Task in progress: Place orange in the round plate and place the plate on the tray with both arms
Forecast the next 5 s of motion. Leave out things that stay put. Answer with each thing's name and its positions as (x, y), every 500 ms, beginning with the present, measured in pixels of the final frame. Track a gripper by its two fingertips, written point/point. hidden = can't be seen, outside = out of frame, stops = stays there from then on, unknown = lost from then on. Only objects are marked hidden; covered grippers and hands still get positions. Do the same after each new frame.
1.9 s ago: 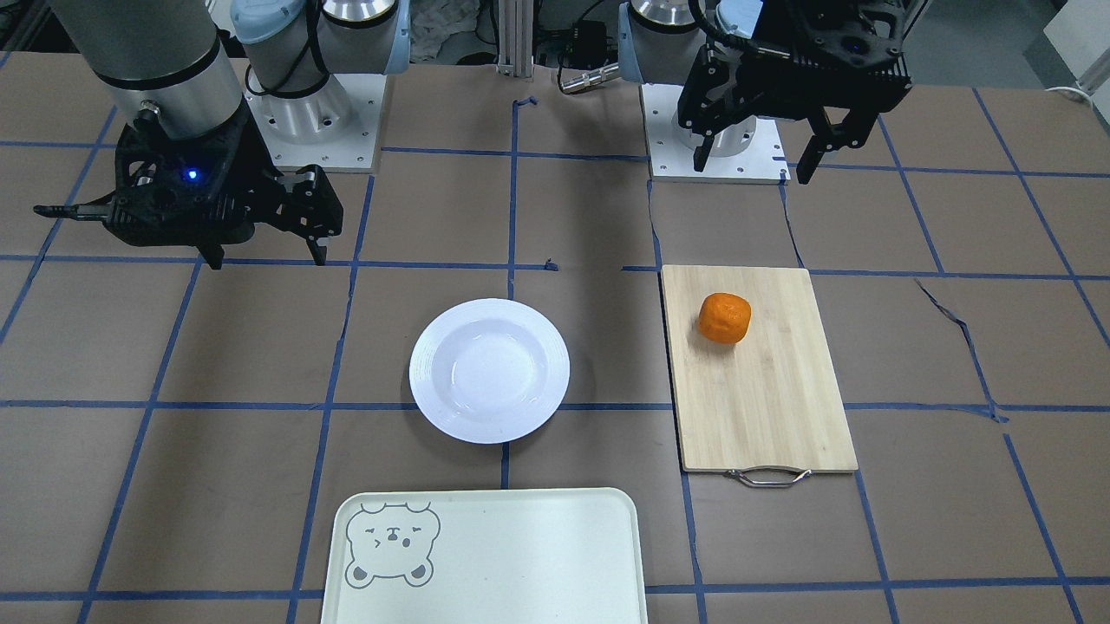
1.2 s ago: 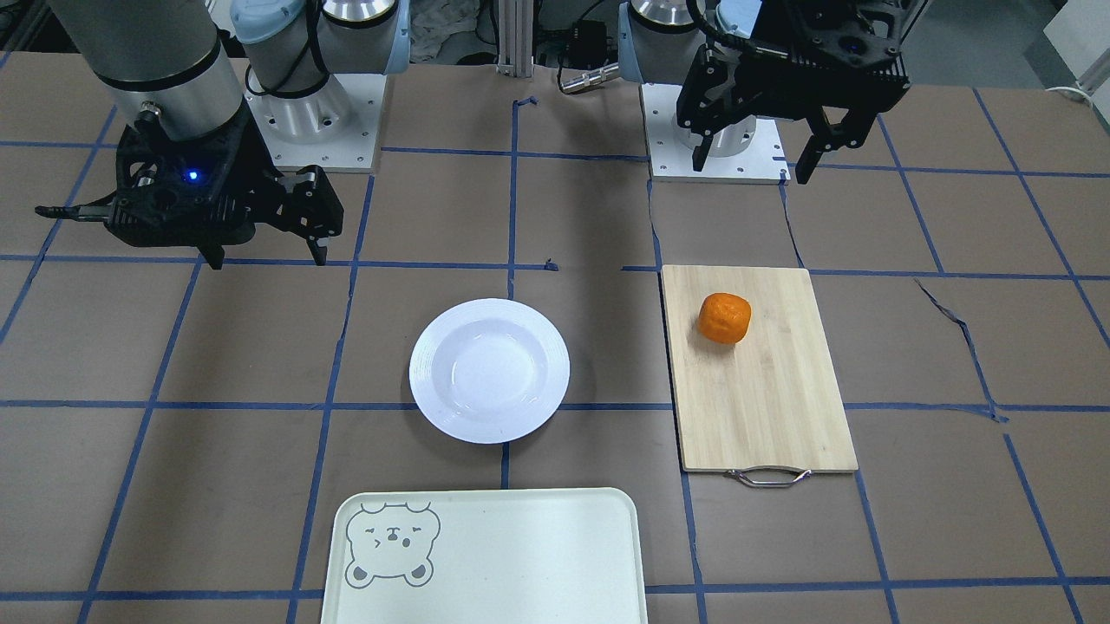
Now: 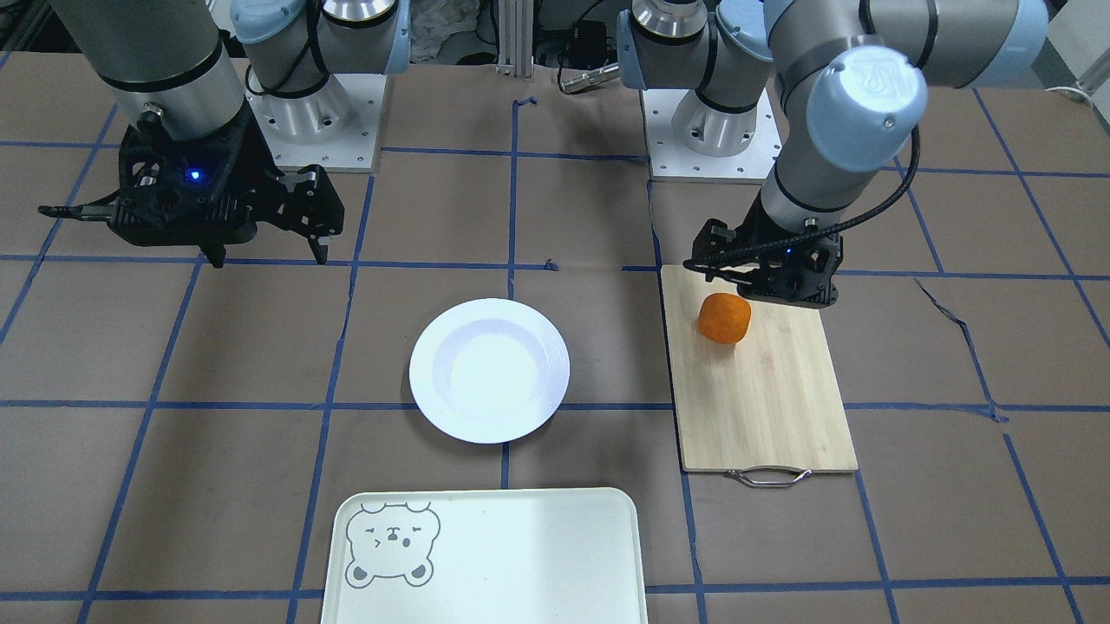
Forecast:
orange: (725, 317) (725, 317) (720, 331) (715, 347) (657, 353) (576, 355) (509, 358) (506, 362) stops
robot's left gripper: (782, 283)/(711, 273) (764, 307)/(703, 294) (754, 320)/(699, 306) (748, 339)/(702, 331) (685, 351)/(637, 352) (575, 353)/(528, 364) (526, 341)/(483, 359) (522, 339)/(471, 361) (540, 321)/(471, 337) (621, 235)/(537, 231) (671, 179)/(581, 165)
robot's right gripper: (321, 258)/(227, 262) (321, 257)/(227, 260) (321, 256)/(227, 259) (321, 256)/(227, 259) (321, 256)/(228, 259) (321, 257)/(228, 260) (321, 257)/(228, 260) (317, 261)/(223, 263) (318, 289)/(227, 293) (382, 352)/(313, 363) (432, 365)/(377, 378)

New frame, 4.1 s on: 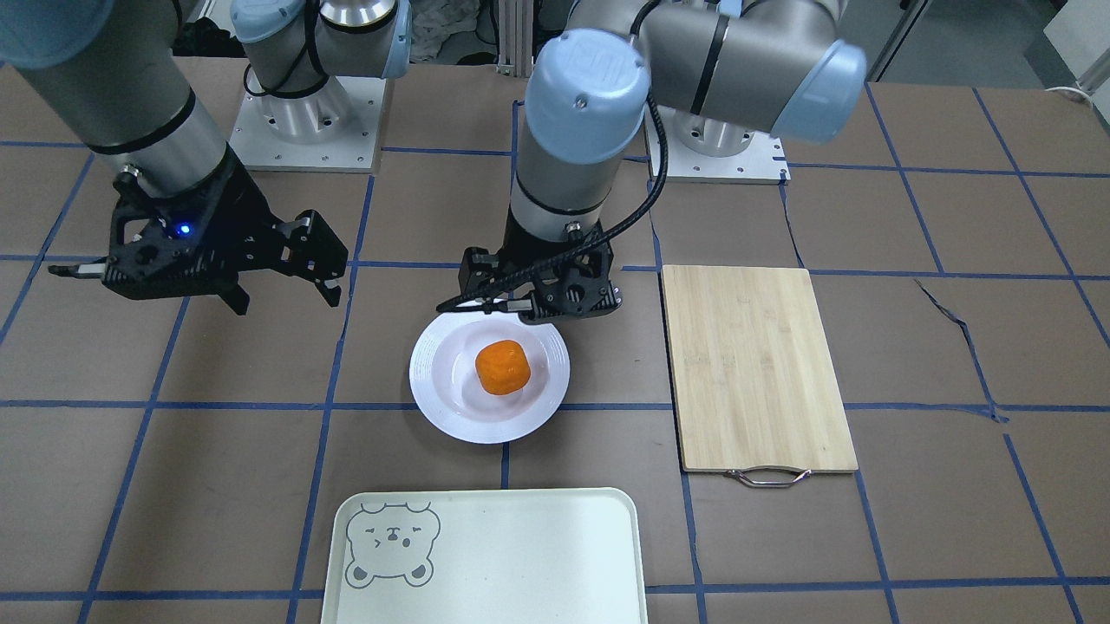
orange: (501, 367) (501, 367) (501, 367) (501, 367) (501, 367) (501, 367) (508, 367) (511, 389) (504, 445) (492, 518) (484, 570)
round white plate: (489, 369) (489, 369) (489, 369) (489, 369) (489, 369) (489, 369) (495, 370) (495, 391) (488, 450) (479, 533) (474, 591)
robot's left gripper: (562, 298)/(488, 309) (644, 211)/(558, 204) (680, 176)/(590, 163) (711, 186)/(624, 169) (753, 200)/(663, 178) (766, 199)/(674, 178) (773, 201)/(681, 180) stops
robot's right gripper: (334, 301)/(249, 308) (400, 360)/(337, 372) (442, 366)/(390, 379) (455, 359)/(407, 370) (460, 357)/(414, 364) (471, 356)/(431, 359) (467, 360)/(448, 361) (457, 370)/(453, 370) (444, 411)/(441, 411) (432, 528)/(428, 527) (428, 585)/(423, 584)

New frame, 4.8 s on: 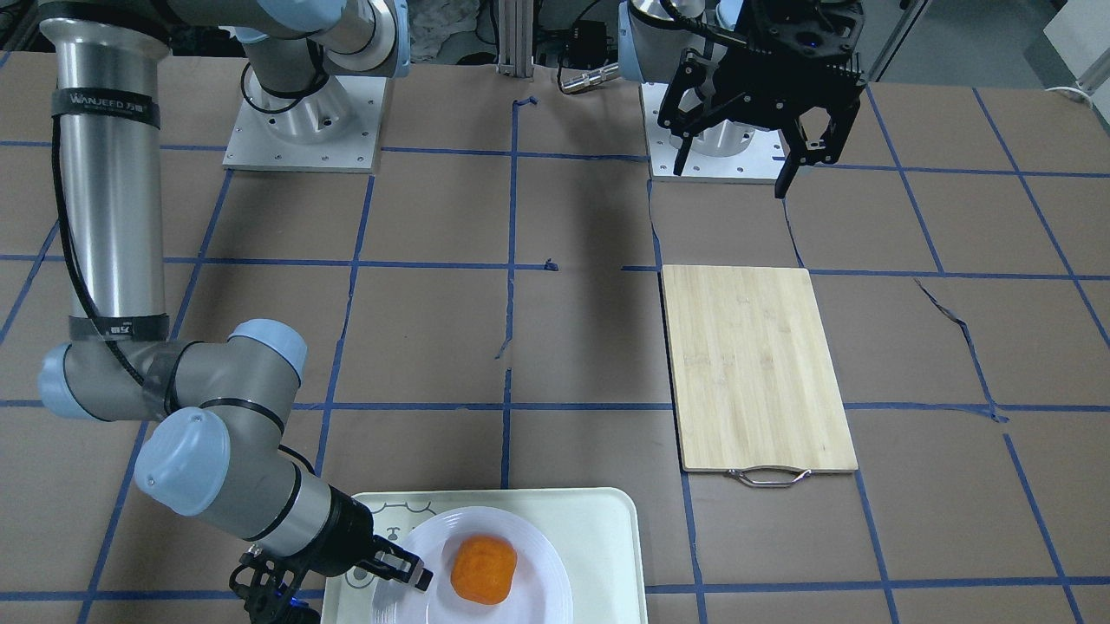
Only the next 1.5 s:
robot's right gripper: (428, 579)/(424, 578) (424, 598)/(397, 585) (361, 594)/(305, 576) (303, 457)/(223, 445)

